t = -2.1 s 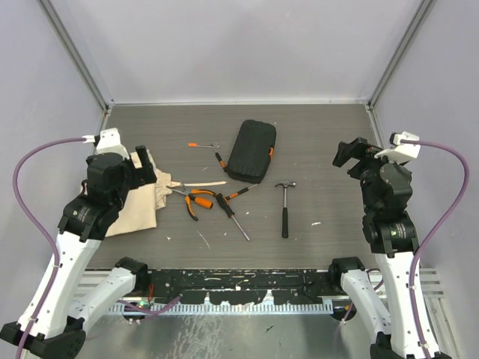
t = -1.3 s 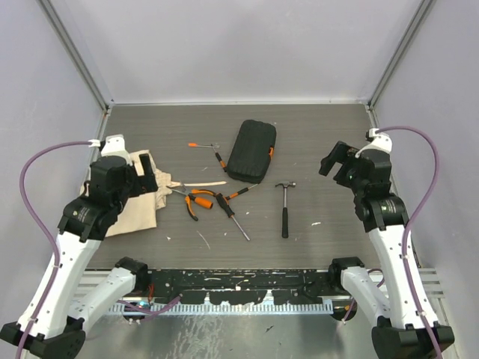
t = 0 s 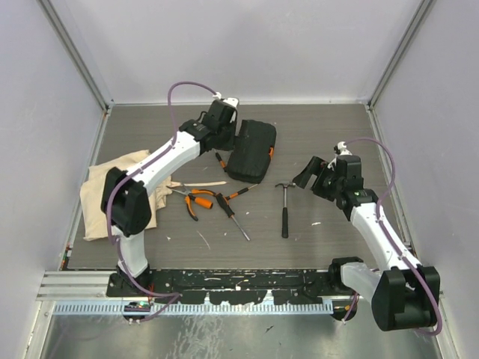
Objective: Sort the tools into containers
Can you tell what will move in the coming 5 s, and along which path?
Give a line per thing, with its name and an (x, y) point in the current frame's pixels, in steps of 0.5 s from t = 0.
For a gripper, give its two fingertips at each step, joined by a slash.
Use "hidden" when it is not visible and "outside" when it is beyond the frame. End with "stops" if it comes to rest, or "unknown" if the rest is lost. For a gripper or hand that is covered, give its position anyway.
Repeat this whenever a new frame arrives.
robot's left gripper: (219, 143)/(243, 147) (230, 145)/(251, 149) (229, 148)/(248, 151) (233, 151)/(249, 154) (234, 152)/(247, 153) (234, 152)/(247, 153) (233, 149)/(246, 151) (233, 148)/(246, 151) (233, 148)/(246, 150) (231, 148)/(249, 151) (232, 151)/(254, 156)
robot's right gripper: (295, 180)/(313, 188) (287, 167)/(301, 177) (278, 150)/(289, 160) (271, 148)/(280, 157) (271, 151)/(277, 158) (271, 148)/(279, 154) (272, 148)/(279, 150) (276, 148)/(283, 150) (287, 155)/(295, 157) (282, 153)/(295, 157) (281, 152)/(292, 159)

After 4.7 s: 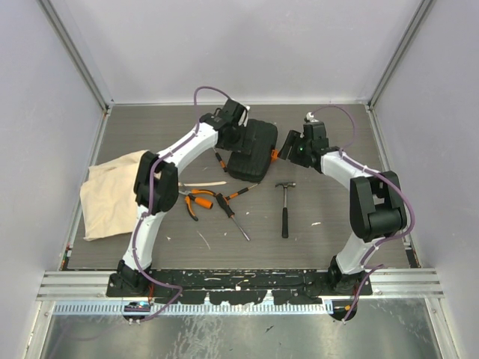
robot's left gripper: (231, 150)/(251, 154) (229, 153)/(251, 159) (225, 156)/(247, 162) (225, 155)/(248, 162) (241, 147)/(264, 156) (235, 150)/(258, 160) (228, 146)/(251, 156) stops
robot's right gripper: (280, 155)/(293, 160) (280, 150)/(288, 156) (280, 154)/(284, 158) (278, 153)/(282, 158) (282, 157)/(288, 163) (283, 156)/(289, 162) (280, 155)/(283, 159) (279, 155)/(282, 158) (279, 155)/(281, 158) stops

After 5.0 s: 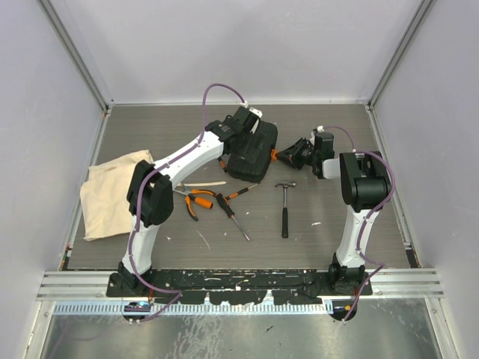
black tool case: (252, 150) (251, 150) (250, 150) (250, 150) (250, 150) (250, 150) (250, 150) (250, 150) (252, 149) (254, 148) (264, 146)
robot's left gripper: (229, 147)/(252, 157) (229, 147)/(252, 157) (229, 147)/(252, 158) (231, 148)/(254, 159) (231, 148)/(253, 159) (230, 148)/(253, 160) (230, 148)/(253, 160) (230, 149)/(252, 161) (228, 144)/(252, 155) (218, 144)/(243, 155) (211, 146)/(236, 157)
robot's right gripper: (276, 155)/(278, 157) (276, 154)/(276, 154) (277, 148)/(277, 148) (277, 147)/(280, 151) (275, 144)/(279, 151) (273, 147)/(278, 155) (272, 150)/(273, 154) (271, 151)/(271, 153) (272, 148)/(272, 149) (275, 142)/(276, 143) (285, 136)/(286, 137)

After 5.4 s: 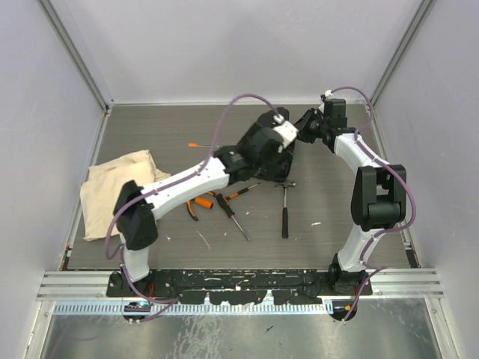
black tool case: (270, 145) (273, 145) (274, 144) (275, 144) (273, 144) (271, 144) (268, 145) (265, 144) (260, 142) (253, 141) (250, 141)
robot's left gripper: (249, 144)/(271, 162) (260, 152)/(278, 170) (261, 149)/(275, 162) (262, 154)/(270, 161) (261, 154)/(271, 163) (251, 144)/(263, 150) (242, 142)/(256, 148) (231, 141)/(248, 145) (216, 134)/(238, 138) (200, 133)/(224, 136) (200, 135)/(223, 138)
robot's right gripper: (287, 131)/(288, 133) (287, 132)/(288, 133) (287, 132)/(288, 133) (287, 128)/(290, 131) (305, 120)/(313, 126) (301, 146)/(309, 153) (284, 155)/(291, 160) (288, 154)/(289, 155) (291, 153)/(292, 154) (303, 158)/(304, 158) (295, 141)/(305, 148)

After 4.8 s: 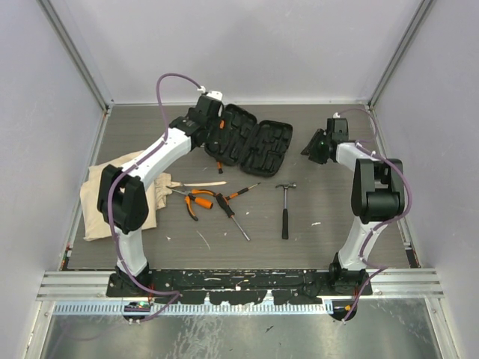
black tool case: (249, 141) (252, 142) (255, 142) (263, 142) (275, 143) (277, 145) (278, 145) (276, 145) (284, 145) (290, 145) (290, 145)
small orange-black precision screwdriver: (219, 160) (220, 160) (222, 160) (225, 158) (234, 156) stops
robot's left gripper: (201, 134)/(224, 137) (200, 135)/(224, 138) (199, 136)/(223, 139) (204, 130)/(229, 134) (229, 126)/(252, 135) (239, 133)/(259, 145) (230, 129)/(250, 141) (223, 121)/(244, 132) (214, 121)/(237, 129) (206, 117)/(232, 124) (203, 132)/(228, 139)
robot's right gripper: (302, 153)/(308, 157) (281, 141)/(292, 147) (279, 153)/(283, 155) (294, 151)/(299, 154) (308, 151)/(313, 153) (310, 151)/(315, 153) (311, 150)/(315, 152) (310, 151)/(315, 153) (313, 155)/(318, 157) (323, 150)/(331, 153) (332, 138)/(343, 143)

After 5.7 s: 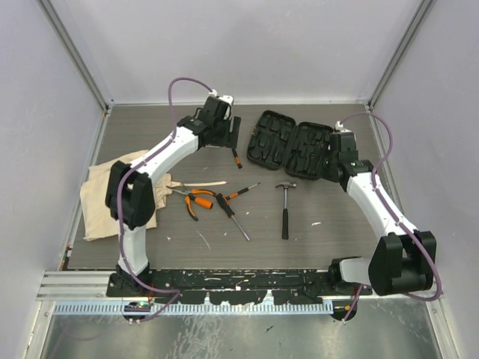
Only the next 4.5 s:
black tool case: (290, 145) (290, 145) (290, 145) (288, 151) (290, 158) stops
robot's left gripper: (215, 140)/(235, 143) (238, 136)/(252, 137) (242, 149)/(252, 149) (245, 164)/(247, 164) (250, 174)/(253, 174) (247, 166)/(259, 167) (216, 143)/(233, 144) (191, 166)/(209, 169) stops
robot's right gripper: (310, 169)/(321, 173) (308, 187)/(319, 192) (306, 190)/(317, 194) (306, 192)/(316, 196) (306, 195)/(316, 199) (306, 193)/(318, 197) (305, 193)/(317, 197) (290, 207)/(303, 211) (281, 223)/(294, 227) (282, 225)/(287, 226)

